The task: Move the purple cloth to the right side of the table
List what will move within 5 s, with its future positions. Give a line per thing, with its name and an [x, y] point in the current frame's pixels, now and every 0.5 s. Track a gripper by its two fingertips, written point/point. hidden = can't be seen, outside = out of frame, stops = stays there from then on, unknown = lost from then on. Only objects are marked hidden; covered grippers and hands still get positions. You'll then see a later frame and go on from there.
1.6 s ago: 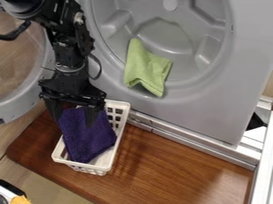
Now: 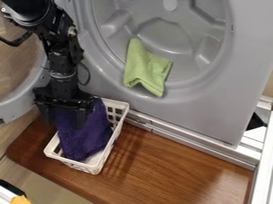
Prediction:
purple cloth: [83, 129] [84, 129] [85, 129] [85, 130] [85, 130] [92, 119] [124, 113] [170, 123] [190, 148] [197, 168] [195, 175]
black robot gripper: [50, 124]/[80, 128] [43, 118]/[75, 123] [40, 119]/[72, 123] [44, 126]/[71, 129] [57, 129]/[64, 129] [68, 115]/[75, 115] [100, 108]/[107, 108] [144, 117]/[152, 117] [167, 142]/[174, 142] [174, 160]/[183, 161] [162, 160]/[184, 164]

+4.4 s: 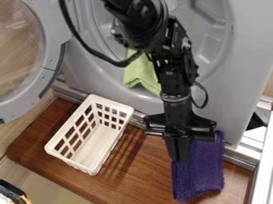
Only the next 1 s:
purple cloth: [198, 166] [196, 174] [194, 178]
black robot gripper: [176, 160]/[183, 160] [164, 160]/[184, 163] [151, 160]/[186, 161]

